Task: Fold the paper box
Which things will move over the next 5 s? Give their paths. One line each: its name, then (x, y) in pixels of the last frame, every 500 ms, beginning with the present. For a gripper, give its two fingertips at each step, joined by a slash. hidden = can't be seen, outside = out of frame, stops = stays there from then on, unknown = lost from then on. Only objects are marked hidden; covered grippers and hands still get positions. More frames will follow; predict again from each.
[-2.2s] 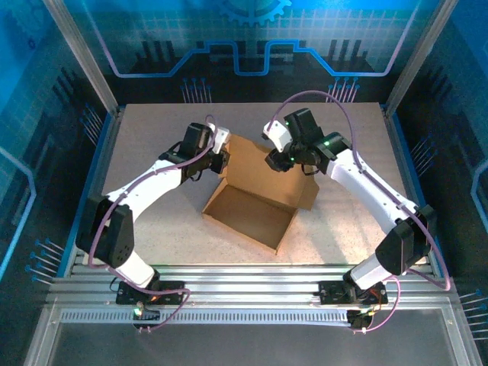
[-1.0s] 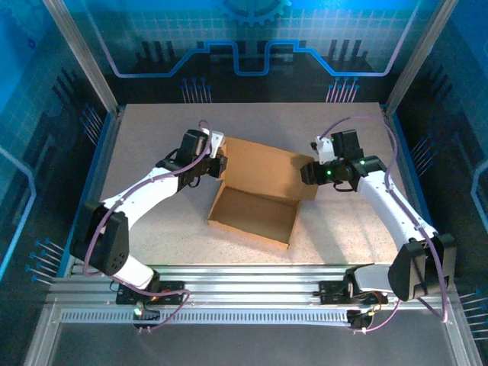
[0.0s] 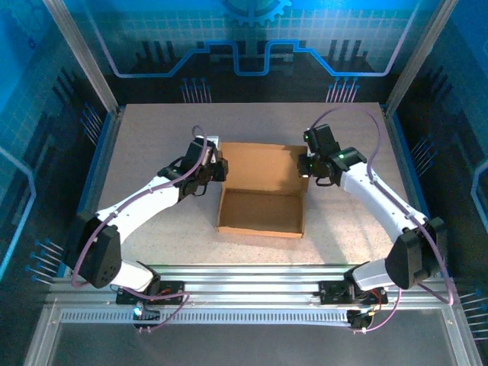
brown cardboard box: (262, 190) (263, 179) (262, 180) (261, 184) (260, 188) (262, 194) (263, 201) (263, 207) stops
robot's left gripper: (221, 165)/(225, 165) (219, 159)/(222, 159) (219, 159)/(222, 159) (219, 172)/(221, 172) (217, 178)/(221, 178) (219, 181)/(222, 180) (221, 182)/(224, 182) (219, 190)/(223, 190) (213, 198)/(224, 199) (214, 209)/(224, 214) (207, 191)/(221, 194)
robot's right gripper: (305, 165)/(307, 165) (302, 148)/(304, 149) (298, 151)/(300, 152) (296, 164)/(300, 164) (291, 166)/(302, 166) (285, 180)/(306, 177) (289, 202)/(311, 196) (295, 191)/(315, 186) (277, 197)/(290, 196) (273, 197)/(286, 196) (271, 198)/(287, 197)

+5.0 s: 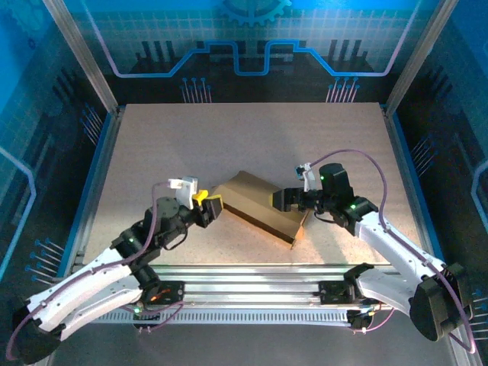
brown cardboard box: (262, 209) (262, 209) (262, 210) (259, 213) (261, 201) (261, 199) (260, 198) (260, 197) (261, 197) (261, 195) (263, 191)
robot's left gripper: (207, 192)/(221, 197) (221, 168)/(240, 172) (236, 182)/(253, 184) (233, 201)/(249, 201) (233, 198)/(250, 195) (231, 191)/(249, 185) (213, 186)/(236, 184) (214, 193)/(236, 192) (218, 193)/(240, 192) (220, 191)/(240, 189) (220, 187)/(239, 181)
robot's right gripper: (271, 198)/(286, 197) (281, 189)/(299, 191) (287, 201)/(306, 206) (282, 208)/(300, 216) (278, 194)/(298, 201) (270, 173)/(290, 176) (281, 191)/(301, 194) (283, 202)/(304, 207) (281, 203)/(302, 208) (281, 202)/(302, 208) (285, 191)/(306, 198)

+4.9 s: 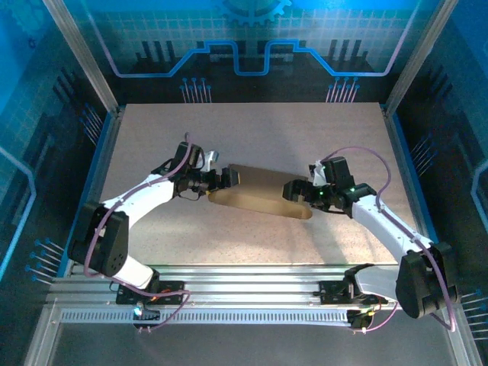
robot's left gripper: (220, 187)/(239, 182) (219, 181)/(236, 171) (218, 181)/(234, 169) (217, 180)/(233, 167) (218, 179)/(234, 165) (218, 176)/(234, 162) (218, 175)/(234, 161) (211, 174)/(228, 162) (206, 168)/(222, 165) (207, 170)/(219, 170) (211, 168)/(220, 169)
robot's right gripper: (284, 193)/(305, 200) (287, 187)/(307, 195) (289, 181)/(307, 192) (289, 176)/(307, 189) (290, 173)/(307, 187) (291, 169)/(307, 183) (293, 166)/(309, 181) (300, 163)/(317, 177) (311, 164)/(327, 167) (307, 172)/(325, 171) (304, 175)/(321, 173)

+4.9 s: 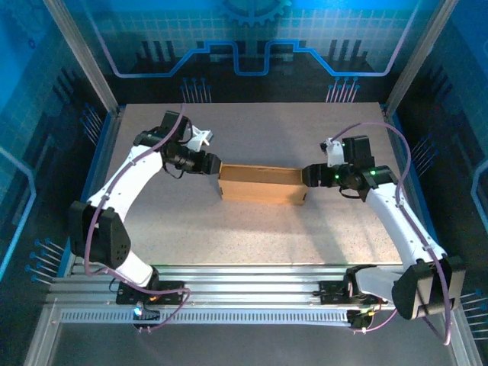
robot's left gripper: (210, 169)/(220, 170) (213, 167)/(219, 168) (218, 167)/(221, 167) (220, 166)/(221, 166) (219, 167)/(220, 167) (219, 169)/(221, 169) (220, 170)/(221, 170) (220, 170)/(221, 170) (218, 174)/(220, 174) (219, 177)/(220, 178) (218, 178)/(221, 179)
robot's right gripper: (304, 175)/(322, 173) (306, 172)/(316, 170) (307, 170)/(312, 169) (308, 169)/(311, 168) (308, 168)/(310, 168) (309, 167)/(310, 167) (309, 168)/(310, 168) (309, 169)/(310, 169) (308, 174)/(310, 174) (302, 176)/(312, 176) (297, 168)/(303, 169)

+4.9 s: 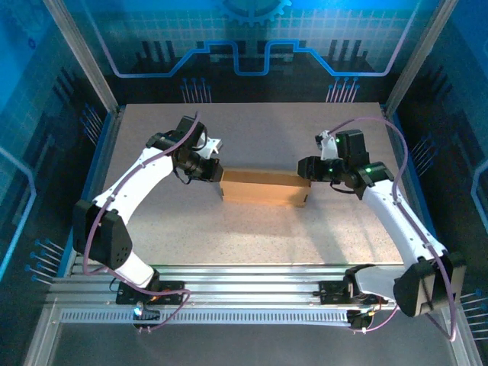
robot's left gripper: (218, 178)/(221, 178) (216, 178)/(223, 178) (220, 168)/(228, 167) (227, 169)/(234, 168) (228, 175)/(234, 175) (227, 175)/(233, 176) (221, 167)/(236, 167) (213, 178)/(231, 180) (208, 187)/(226, 189) (210, 186)/(229, 188) (210, 165)/(230, 170)
robot's right gripper: (298, 168)/(304, 168) (297, 171)/(303, 172) (296, 175)/(303, 176) (296, 176)/(303, 176) (296, 177)/(303, 178) (295, 176)/(304, 177) (290, 167)/(306, 165) (277, 185)/(296, 173) (267, 189)/(283, 168) (261, 186)/(276, 164) (261, 185)/(275, 163)

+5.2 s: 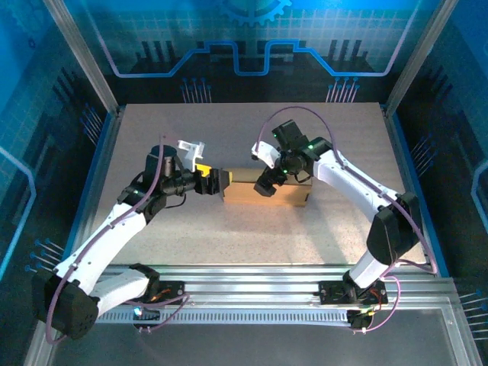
brown cardboard box: (265, 188) (265, 186) (266, 187) (265, 185) (265, 164) (264, 159) (263, 164) stops
robot's left gripper: (212, 169)/(231, 175) (213, 170)/(232, 175) (216, 168)/(235, 173) (203, 162)/(223, 166) (191, 160)/(211, 163) (192, 167)/(212, 169) (194, 168)/(213, 169) (194, 168)/(213, 168) (173, 166)/(197, 164) (160, 173)/(186, 171) (163, 168)/(188, 169)
robot's right gripper: (258, 187)/(272, 165) (252, 183)/(262, 164) (256, 189)/(264, 174) (256, 189)/(261, 178) (261, 169)/(266, 157) (256, 164)/(262, 149) (249, 183)/(259, 161) (249, 183)/(268, 163) (286, 181)/(312, 171) (297, 186)/(324, 178) (320, 175)/(348, 173)

